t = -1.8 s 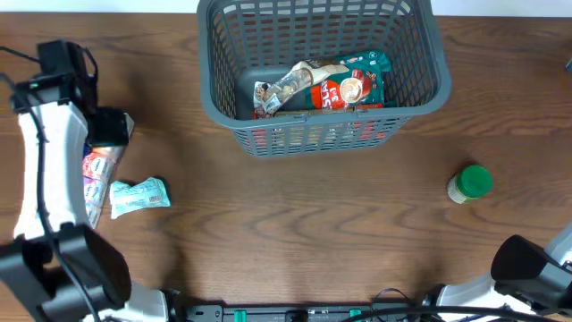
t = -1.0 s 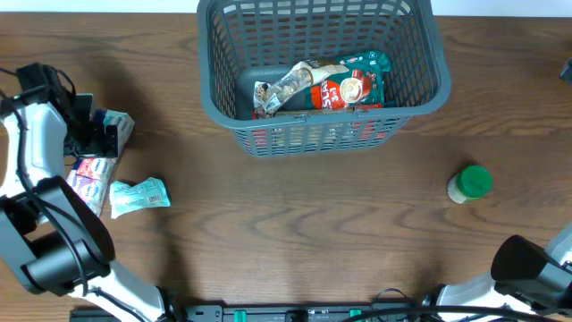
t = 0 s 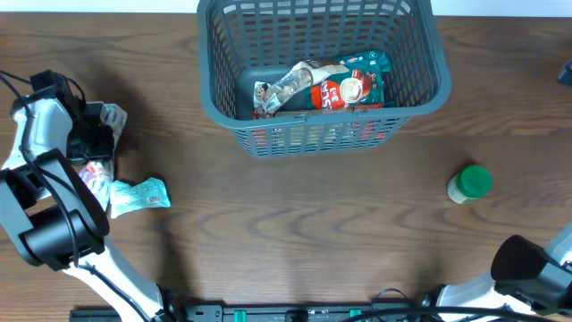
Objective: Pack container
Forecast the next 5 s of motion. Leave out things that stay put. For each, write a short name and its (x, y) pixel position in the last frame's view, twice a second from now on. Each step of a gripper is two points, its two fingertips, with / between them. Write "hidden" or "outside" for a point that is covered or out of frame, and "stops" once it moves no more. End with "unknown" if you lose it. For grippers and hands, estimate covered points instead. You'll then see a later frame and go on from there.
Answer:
Kleenex tissue multipack: (97, 160) (32, 71) (159, 30) (270, 41) (294, 69) (293, 96) stops
left gripper: (84, 148)/(109, 153) (10, 63)/(48, 67) (139, 20)/(171, 35) (246, 29)/(273, 54) (258, 33)/(296, 72) (243, 26)/(301, 84) (208, 64)/(267, 110) (170, 109)/(226, 138) (134, 150)/(187, 166) (138, 153)/(167, 185) (141, 156)/(147, 204)

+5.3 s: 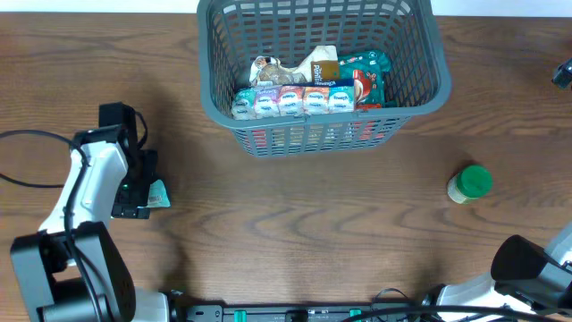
light teal packet: (139, 196) (139, 195) (133, 158) (116, 64) (203, 32) (265, 26) (288, 46) (291, 61) stops
left gripper: (143, 157)/(136, 215) (144, 171)/(139, 207) (133, 146)/(138, 168) (107, 63)/(130, 84) (212, 29)/(213, 53) (278, 28)/(279, 43) (273, 23)/(307, 38) (201, 21)/(259, 40) (116, 48)/(173, 68) (76, 64)/(150, 95) (48, 65)/(142, 105)
right gripper: (553, 81)/(570, 118) (550, 80)/(570, 118) (548, 79)/(570, 118) (547, 79)/(570, 118) (546, 79)/(570, 118) (546, 80)/(570, 118) (546, 80)/(570, 118) (545, 80)/(570, 118) (536, 92)/(570, 127) (501, 128)/(547, 165) (465, 152)/(513, 191)

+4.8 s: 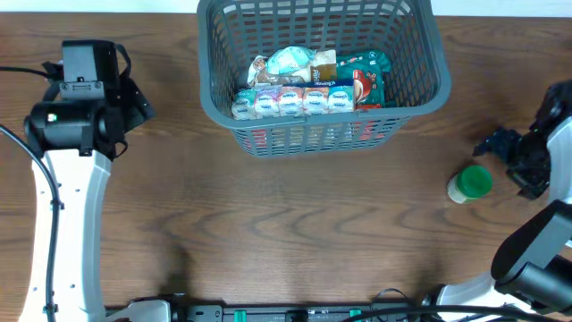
jar with green lid: (470, 183) (470, 183) (470, 183) (470, 183) (470, 183) (470, 185) (472, 191) (472, 188) (492, 146) (447, 103) (402, 60)
left gripper: (54, 64)/(143, 104) (39, 66)/(139, 107) stops
right gripper: (475, 153)/(522, 194) (451, 150)/(500, 187) (451, 151)/(500, 188) (446, 159)/(493, 198) (453, 165)/(498, 207) (458, 169)/(496, 209) (465, 177)/(487, 202) (464, 174)/(487, 199) (484, 132)/(509, 158) (438, 90)/(458, 117) (393, 47)/(406, 76)

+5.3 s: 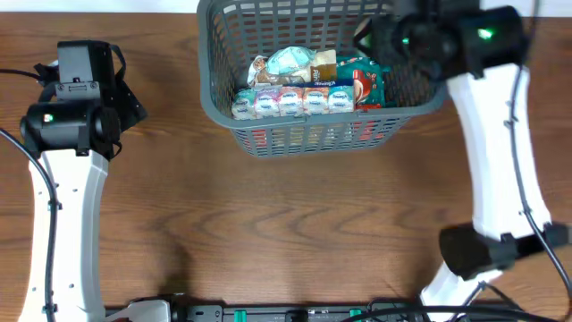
jar with green lid: (374, 35) (352, 64) (346, 69) (335, 58) stops
right gripper: (366, 21)/(375, 52) (340, 56)/(362, 74) (329, 63)/(380, 71) (348, 37)/(403, 51) (392, 30)/(430, 58) (442, 28)/(457, 72) (471, 31)/(473, 84) (471, 46)/(479, 94) (483, 77)/(512, 107) (495, 108)/(545, 120) (499, 134)/(565, 131)

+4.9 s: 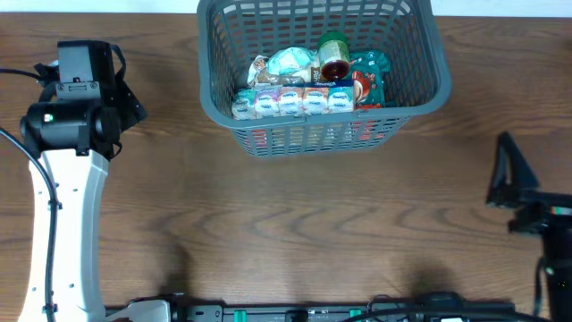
right gripper: (505, 133)/(570, 131) (473, 139)/(542, 134) (441, 144)/(512, 138) (408, 149)/(483, 142) (406, 155)/(479, 148) (404, 161)/(476, 154) (405, 163)/(477, 158) (408, 164)/(479, 162) stops

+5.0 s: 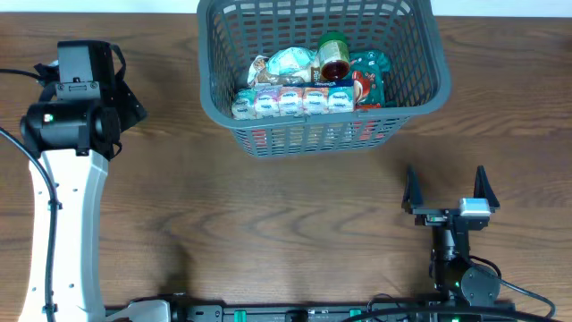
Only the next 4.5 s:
left gripper: (39, 66)/(139, 107) (38, 66)/(139, 107) (9, 97)/(101, 93) (0, 175)/(50, 118) (17, 204)/(60, 150) (53, 223)/(91, 179) (82, 221)/(121, 183) (97, 220)/(135, 185) (102, 212)/(138, 181) (104, 203)/(139, 175)
right gripper: (410, 165)/(481, 165) (408, 167)/(478, 167) (399, 175)/(465, 174) stops

